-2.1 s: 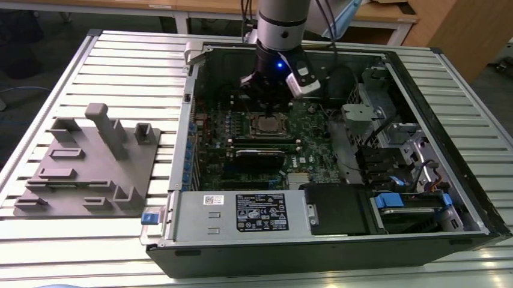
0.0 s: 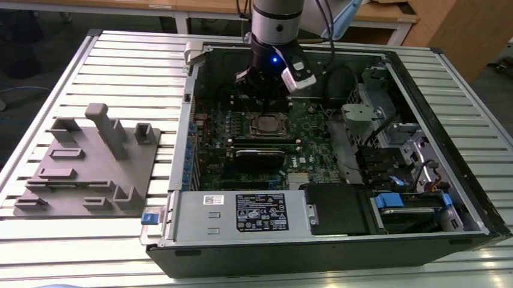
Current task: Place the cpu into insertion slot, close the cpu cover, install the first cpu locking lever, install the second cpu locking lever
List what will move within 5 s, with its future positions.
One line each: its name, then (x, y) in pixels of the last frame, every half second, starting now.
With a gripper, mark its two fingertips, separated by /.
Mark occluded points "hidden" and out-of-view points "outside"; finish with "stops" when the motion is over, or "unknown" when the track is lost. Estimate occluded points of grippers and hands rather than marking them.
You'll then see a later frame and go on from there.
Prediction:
gripper: (264, 112)/(264, 112) (263, 112)/(263, 112) (259, 112)/(259, 112) (255, 112)/(255, 112) (253, 112)/(253, 112) (254, 111)/(253, 111) stops

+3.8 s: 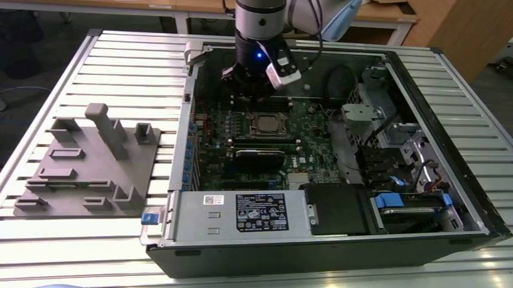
gripper: (253, 110)/(253, 110) (250, 110)/(250, 110) (250, 109)/(250, 109) (250, 108)/(250, 108) (250, 107)/(250, 107) (247, 107)/(247, 107) (243, 107)/(243, 107) (240, 107)/(240, 107) (238, 107)/(237, 107) (237, 105)/(237, 105) (235, 103)/(235, 103)

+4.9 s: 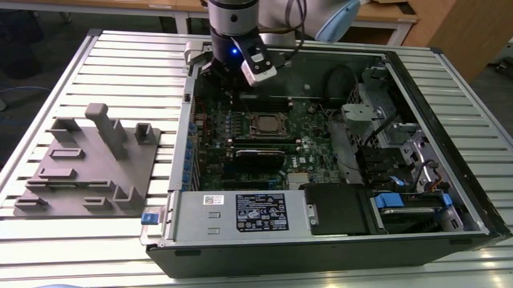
gripper: (236, 103)/(236, 103) (234, 103)/(234, 103) (234, 102)/(234, 102) (234, 100)/(234, 100) (234, 99)/(234, 99) (234, 97)/(234, 97) (234, 95)/(233, 95) (234, 94)/(233, 94) (236, 94)/(236, 94) (240, 94)/(240, 94) (243, 94)/(243, 94)

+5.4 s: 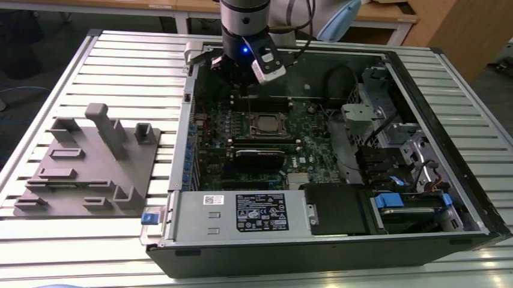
metal CPU locking lever: (249, 102) (250, 102) (252, 103) (257, 104) (263, 105) stops
gripper: (244, 94)/(244, 94) (244, 94)/(244, 94) (246, 94)/(246, 94) (250, 95)/(250, 95) (253, 95)/(253, 95) (255, 95)/(255, 95) (255, 96)/(255, 96) (255, 97)/(255, 97) (259, 97)/(259, 97) stops

